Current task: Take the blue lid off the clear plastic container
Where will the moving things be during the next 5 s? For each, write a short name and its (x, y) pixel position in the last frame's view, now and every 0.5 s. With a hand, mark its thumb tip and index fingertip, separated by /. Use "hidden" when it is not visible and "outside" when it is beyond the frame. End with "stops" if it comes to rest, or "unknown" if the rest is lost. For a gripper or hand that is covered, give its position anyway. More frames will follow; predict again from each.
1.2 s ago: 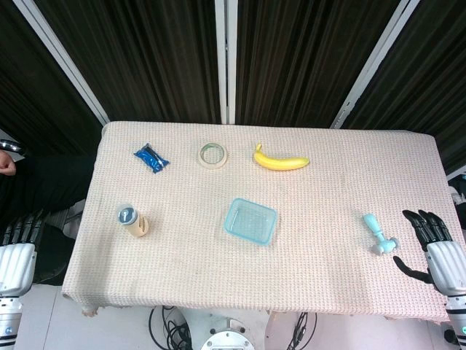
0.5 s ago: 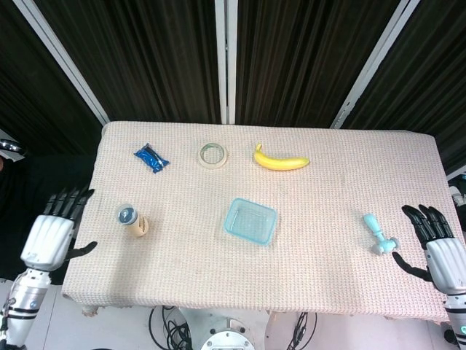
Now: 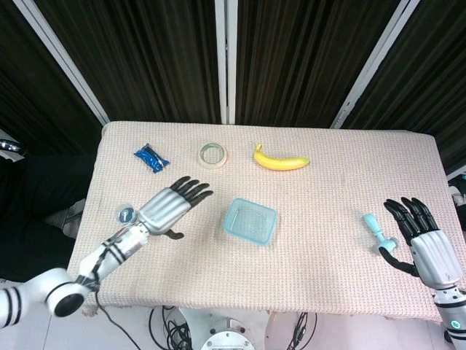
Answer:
left robot hand: (183, 236)/(213, 192) (224, 239)/(254, 200) (227, 237)/(251, 197) (232, 238)/(256, 199) (236, 238)/(257, 200) (237, 240)/(258, 201) (238, 240)/(257, 200) (237, 239)/(256, 200) (236, 239)/(255, 200) stops
right robot hand: (380, 249)/(384, 203) (376, 249)/(379, 204) (374, 250)/(376, 206) (366, 254)/(366, 212) (327, 261)/(315, 230) (284, 254)/(267, 230) (276, 251)/(258, 230) (273, 251)/(255, 229) (270, 249)/(252, 229) (268, 247)/(250, 228) (267, 244)/(250, 226)

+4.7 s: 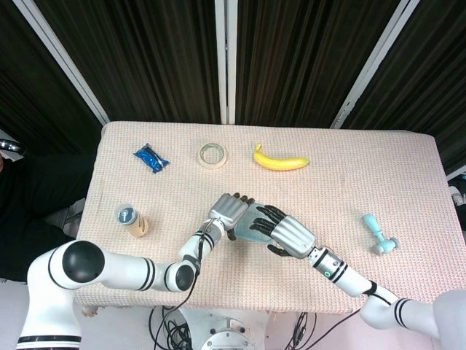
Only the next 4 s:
blue plastic lid: (254, 222) (254, 222) (254, 221) (254, 221) (253, 218) (252, 210) (274, 192) (291, 197) (301, 201)
left robot hand: (234, 239)/(254, 201) (233, 238)/(253, 201) (233, 239)/(253, 201) (234, 241)/(255, 201) (226, 237)/(249, 196) (206, 226)/(226, 183) (172, 213)/(181, 166) (123, 208)/(115, 157) (93, 205)/(76, 152)
right robot hand: (268, 246)/(250, 227) (267, 243)/(251, 226) (267, 241)/(252, 226) (266, 237)/(256, 227) (268, 234)/(261, 228) (272, 227)/(268, 224) (297, 212)/(293, 203) (328, 223)/(321, 192) (347, 230)/(339, 186)

